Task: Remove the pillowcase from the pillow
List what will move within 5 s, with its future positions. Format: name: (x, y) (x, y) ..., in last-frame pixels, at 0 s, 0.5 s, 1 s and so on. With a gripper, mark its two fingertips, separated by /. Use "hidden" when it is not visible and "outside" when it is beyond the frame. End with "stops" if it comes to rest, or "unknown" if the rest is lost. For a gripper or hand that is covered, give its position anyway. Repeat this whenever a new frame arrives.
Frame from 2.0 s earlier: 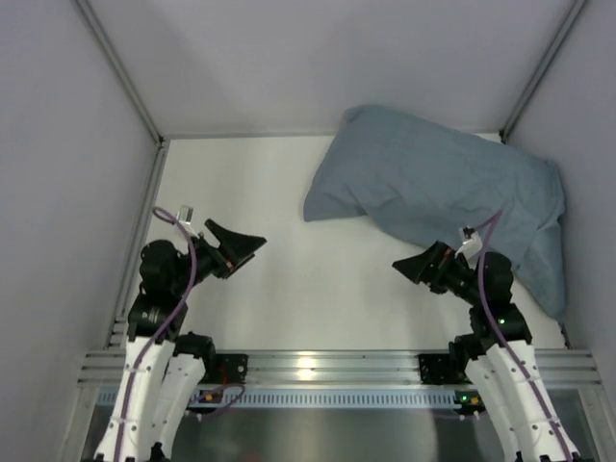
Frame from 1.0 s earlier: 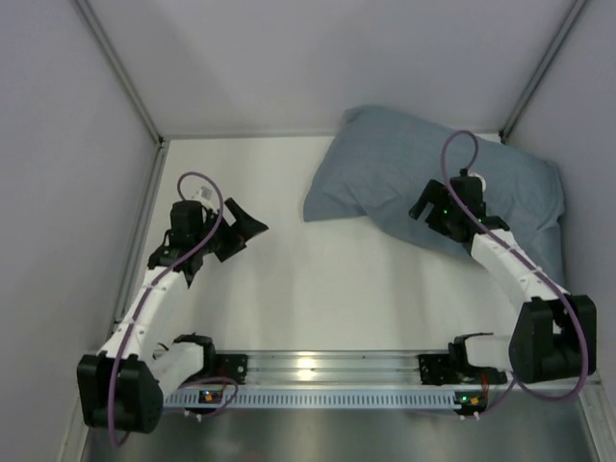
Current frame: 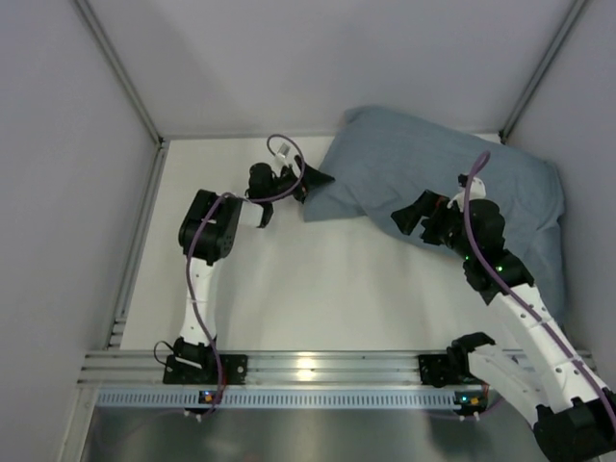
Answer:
blue-gray pillowcase: (445, 193) (430, 201) (314, 211) (308, 209) (308, 211) (290, 227) (283, 234) stops
robot's left gripper: (328, 191)/(334, 179) (323, 203)/(324, 203) (206, 232)/(207, 231) (207, 242)/(208, 241) (154, 219)/(180, 193) (226, 232)/(252, 216) (248, 239)/(276, 230) (304, 243)/(338, 248) (309, 251)/(337, 257) (302, 242)/(305, 243) (278, 237)/(314, 245)
robot's right gripper: (393, 214)/(421, 221) (394, 226)/(421, 233) (392, 243)/(420, 251) (401, 249)/(433, 258) (374, 217)/(403, 223) (300, 269)/(324, 262) (341, 265)/(370, 260) (370, 272)/(402, 279) (373, 275)/(403, 283) (361, 281)/(392, 288) (332, 256)/(364, 265)

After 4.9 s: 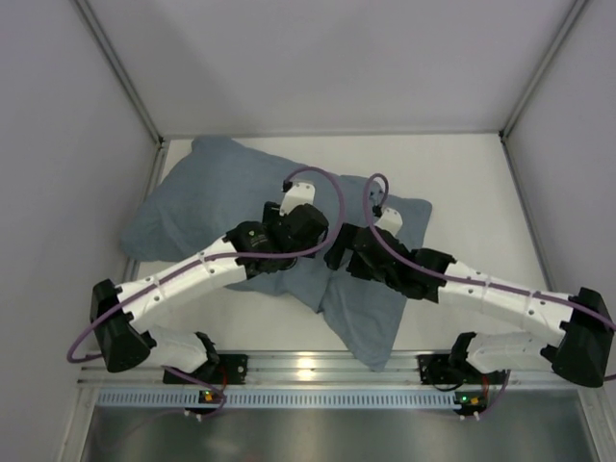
robot's left gripper: (278, 234)/(306, 239) (298, 269)/(331, 284) (292, 280)/(326, 290) (293, 265)/(293, 265) (276, 244)/(276, 244) (285, 248)/(285, 248) (282, 247)/(282, 247) (285, 249)/(285, 249) stops
robot's right gripper: (326, 257)/(359, 265) (394, 251)/(420, 267) (396, 263)/(422, 277) (389, 269)/(417, 281) (343, 252)/(375, 264) (299, 235)/(331, 251) (302, 252)/(336, 264) (300, 259)/(335, 271) (303, 259)/(335, 270) (327, 272)/(329, 272) (354, 299)/(354, 300)

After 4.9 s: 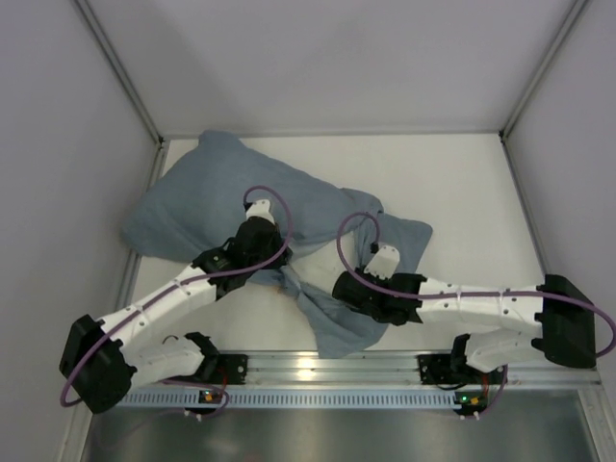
blue-gray pillowcase: (272, 231) (281, 227) (284, 228) (286, 231) (289, 233) (289, 234) (290, 235) (296, 233) (315, 221) (314, 220) (303, 222)
white pillow: (257, 222) (266, 220) (268, 220) (270, 222) (274, 226) (274, 228) (276, 230) (283, 226) (298, 209) (298, 211) (288, 220)
robot's left gripper: (285, 252)/(285, 252) (291, 257)/(291, 257) (288, 255)/(316, 259) (330, 290)/(359, 306) (319, 293)/(352, 307) (325, 293)/(358, 307) (347, 295)/(348, 295) (354, 284)/(355, 284) (343, 262)/(343, 262) (335, 257)/(335, 257) (293, 280)/(294, 280)
robot's right gripper: (352, 297)/(353, 297) (360, 320)/(361, 321) (353, 321)/(354, 321) (362, 320)/(363, 320) (369, 323)/(369, 323) (369, 324)/(370, 324) (372, 325)/(373, 325) (363, 322)/(364, 322) (351, 325)/(351, 325) (348, 322)/(349, 322) (364, 293)/(367, 294)

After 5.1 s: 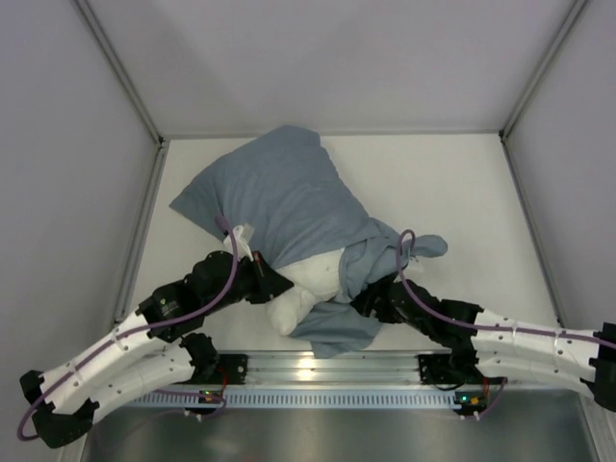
blue-gray pillowcase: (299, 222) (297, 225) (296, 227) (291, 227) (284, 228) (277, 233) (273, 233) (279, 233) (279, 233) (280, 239) (278, 241)
white pillow: (284, 221) (288, 222) (287, 225) (285, 226) (281, 229) (275, 238) (275, 240) (282, 238) (285, 239) (287, 244) (287, 247)
robot's left gripper: (291, 283)/(291, 283) (296, 285)/(296, 285) (297, 292)/(298, 292) (295, 292)/(295, 292) (280, 289)/(281, 289) (260, 285)/(260, 285) (282, 295)/(282, 295) (317, 295)/(318, 295) (333, 301)/(333, 301) (340, 311)/(341, 311) (337, 316)/(338, 316)
robot's right gripper: (352, 302)/(372, 306) (350, 328)/(377, 324) (349, 286)/(381, 284) (343, 276)/(365, 276) (384, 274)/(385, 274) (405, 274)/(406, 275) (387, 267)/(418, 276) (363, 297)/(386, 303) (348, 296)/(360, 301) (356, 283)/(369, 295) (345, 288)/(346, 289)

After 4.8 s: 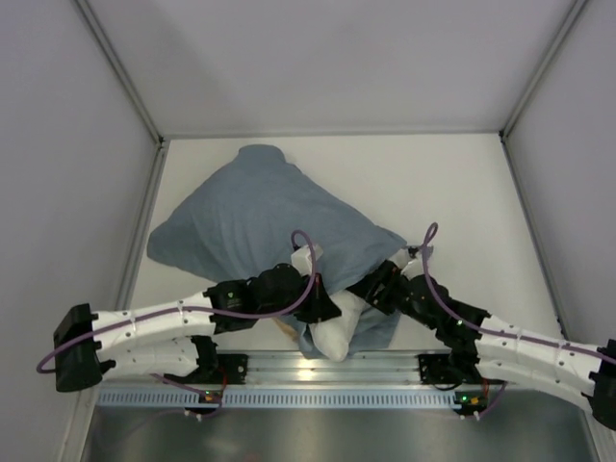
blue-gray pillowcase: (278, 239) (277, 244) (277, 248) (279, 248) (286, 246) (299, 240) (303, 241) (304, 244) (303, 242) (303, 237) (323, 233)
white pillow: (286, 244) (287, 251) (289, 254) (290, 256) (306, 257) (331, 263) (350, 272) (358, 277) (354, 269) (352, 261) (371, 268)
robot's left gripper: (340, 313)/(340, 313) (326, 315)/(350, 322) (314, 290)/(342, 296) (312, 287)/(345, 296) (331, 261)/(331, 261) (298, 223)/(298, 223) (288, 246)/(288, 246) (273, 224)/(297, 223) (291, 306)/(309, 308) (311, 298)/(321, 297) (291, 271)/(291, 271)
robot's right gripper: (347, 284)/(359, 293) (354, 286)/(354, 286) (366, 295)/(366, 295) (364, 297)/(365, 298) (371, 295)/(372, 295) (390, 297)/(391, 297) (421, 296)/(421, 296) (415, 298)/(416, 298) (408, 277)/(409, 277) (399, 278)/(399, 278) (451, 286)/(451, 286)

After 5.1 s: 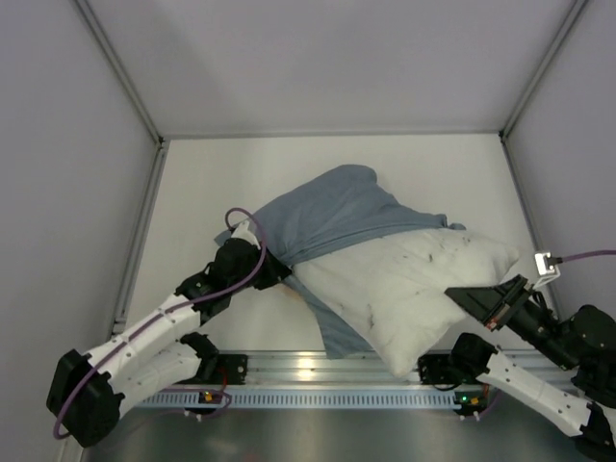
blue-gray pillowcase: (330, 233) (323, 225) (312, 222) (308, 223) (268, 270) (261, 286) (255, 282) (254, 280) (254, 280) (255, 278) (256, 274)
white pillow: (376, 271) (364, 268) (351, 270) (350, 271) (343, 291) (341, 286) (330, 261) (328, 257) (328, 257) (328, 252) (326, 242)
robot's left gripper: (289, 270)/(290, 270) (257, 236)/(285, 234) (339, 209)/(367, 223) (365, 223)/(365, 223) (293, 217)/(293, 217) (281, 230)/(281, 230) (248, 222)/(254, 219) (230, 225)/(259, 214) (241, 259)/(266, 251) (246, 266)/(269, 257) (246, 269)/(270, 260)
robot's right gripper: (449, 288)/(449, 288) (427, 287)/(427, 287) (405, 302)/(406, 302) (404, 304)/(405, 304) (422, 297)/(423, 297) (471, 291)/(471, 291) (473, 279)/(478, 282) (373, 302)/(396, 303) (351, 298)/(371, 307) (352, 277)/(370, 292) (349, 265)/(349, 266)

